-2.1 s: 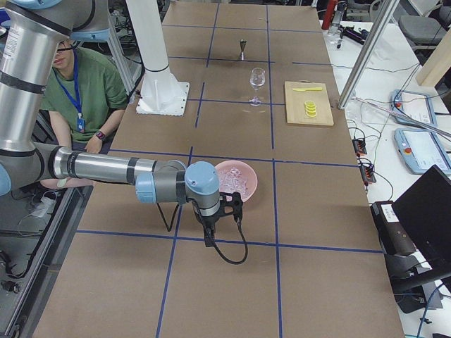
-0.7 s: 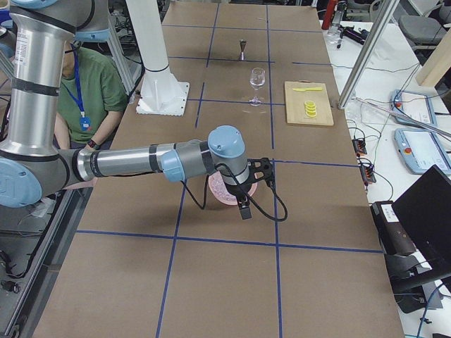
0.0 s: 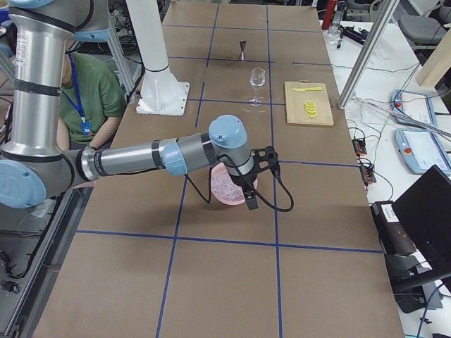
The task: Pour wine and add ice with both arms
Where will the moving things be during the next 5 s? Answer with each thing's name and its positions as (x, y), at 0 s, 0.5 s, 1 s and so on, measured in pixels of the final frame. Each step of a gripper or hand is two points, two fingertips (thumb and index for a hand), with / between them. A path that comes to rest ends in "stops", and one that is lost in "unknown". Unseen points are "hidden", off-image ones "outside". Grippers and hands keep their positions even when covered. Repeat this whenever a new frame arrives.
hand on the right: (80, 155)/(81, 161) (80, 155)/(81, 161) (77, 152)/(78, 158) (68, 145)/(70, 151) outside outside outside outside outside outside outside
robot's left gripper: outside outside (265, 8)/(260, 14) (254, 21)/(251, 27) (248, 25)/(246, 32) (244, 32)/(241, 40) (241, 40)/(239, 48) (240, 46)/(238, 53) (240, 47)/(238, 54) stops

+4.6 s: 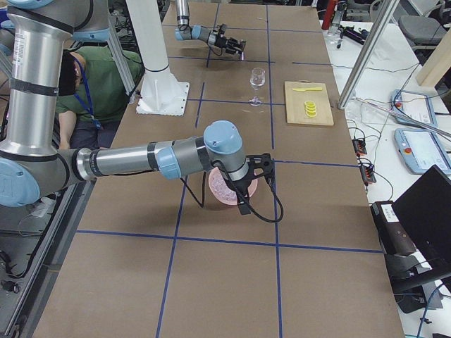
hand on the left: outside outside outside (99, 149)/(101, 154) (95, 149)/(95, 153) (92, 147)/(90, 151) (88, 144)/(87, 149) (91, 145)/(91, 150) stops
robot's left gripper: (241, 50)/(239, 55) (241, 50)/(240, 55) (242, 49)/(241, 54) (243, 49)/(242, 54) (243, 50)/(242, 54) (243, 51)/(242, 55) (243, 52)/(242, 55) (243, 52)/(243, 54) (243, 52)/(243, 53) (244, 49)/(244, 51) (245, 45)/(244, 47)

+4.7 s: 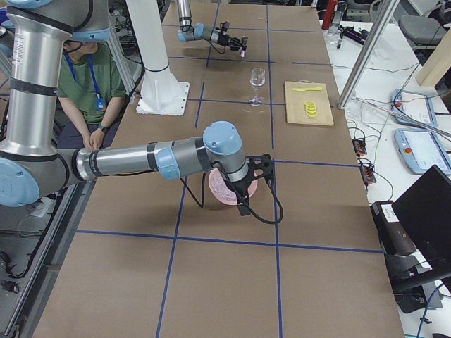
steel jigger: (244, 46) (244, 47) (243, 48) (244, 50) (248, 51) (252, 53) (255, 54) (257, 54) (259, 55) (260, 53) (262, 52)
robot's left gripper: (245, 48)/(244, 50) (244, 45)/(243, 46) (243, 52)/(241, 53) (247, 55)/(244, 57) (256, 58)/(253, 59) (255, 59)/(252, 60) (256, 62)/(253, 64) (256, 63)/(253, 65) (258, 63)/(255, 65) (261, 61)/(258, 63) (263, 59)/(260, 62)

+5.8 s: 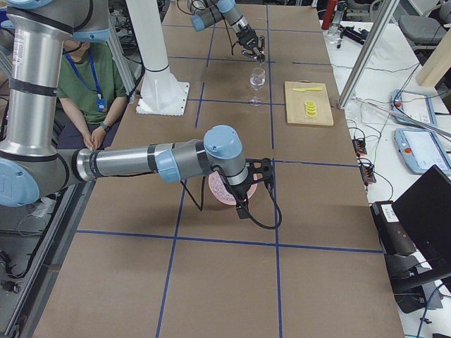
steel jigger: (261, 53) (259, 52) (258, 52) (258, 51) (258, 51) (259, 51) (259, 49) (257, 46) (255, 42) (251, 42) (247, 43)
hand on the right: (92, 142)/(94, 149) (92, 142)/(94, 150) (92, 142)/(94, 150) (91, 142)/(93, 150) (91, 142)/(93, 149) (91, 142)/(93, 150) (92, 142)/(93, 150) (89, 131)/(89, 139) (85, 113)/(83, 122) (81, 99)/(77, 106) (78, 85)/(72, 92)
robot's left gripper: (261, 61)/(258, 63) (259, 61)/(256, 63) (260, 56)/(257, 59) (261, 56)/(258, 58) (261, 56)/(258, 58) (262, 56)/(258, 58) (262, 54)/(259, 57) (260, 53)/(257, 56) (256, 49)/(253, 51) (253, 43)/(251, 45) (248, 40)/(247, 42)

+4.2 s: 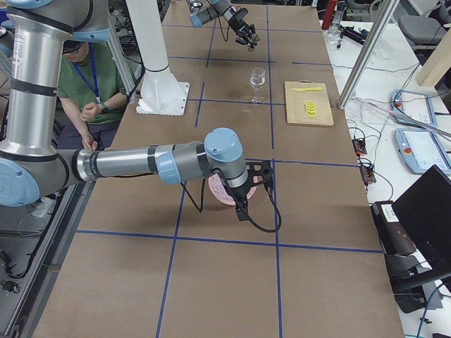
steel jigger: (254, 41) (250, 42) (246, 43) (242, 45) (242, 47) stops
hand on the right: (84, 108)/(81, 116) (80, 95)/(76, 102) (77, 81)/(70, 87) (76, 70)/(68, 74) (87, 63)/(77, 65) (92, 81)/(86, 83) (88, 142)/(90, 150) (90, 142)/(91, 149) (87, 135)/(89, 143) (84, 127)/(87, 136) (82, 124)/(86, 134)
robot's left gripper: (254, 47)/(251, 49) (253, 40)/(251, 42) (245, 42)/(244, 44) (242, 51)/(241, 52) stops

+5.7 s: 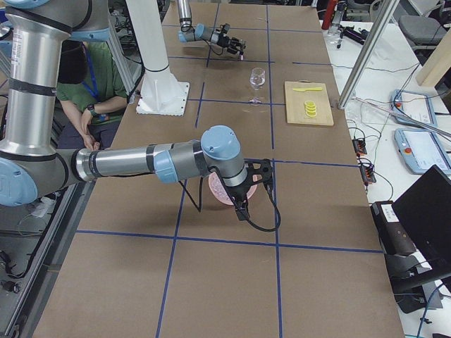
hand on the right: (82, 125)/(86, 134) (82, 125)/(86, 134) (83, 125)/(86, 134) (83, 125)/(87, 134) (83, 125)/(87, 134) (83, 125)/(87, 134) (83, 125)/(87, 134) (83, 125)/(87, 134) (84, 126)/(87, 136) (88, 134)/(90, 142) (91, 141)/(93, 147)
robot's left gripper: (243, 49)/(241, 55) (243, 42)/(240, 48) (243, 32)/(239, 38) (254, 23)/(248, 30) (271, 9)/(263, 18) outside/(272, 3) outside outside/(252, 2) outside/(244, 4) stops
robot's right gripper: (245, 192)/(247, 217) (245, 192)/(247, 217) (245, 192)/(247, 216) (246, 191)/(248, 216) (245, 192)/(247, 217) (245, 193)/(247, 218) (244, 194)/(245, 218) (244, 187)/(245, 212) (236, 167)/(235, 190) (235, 155)/(233, 175) (235, 162)/(234, 181)

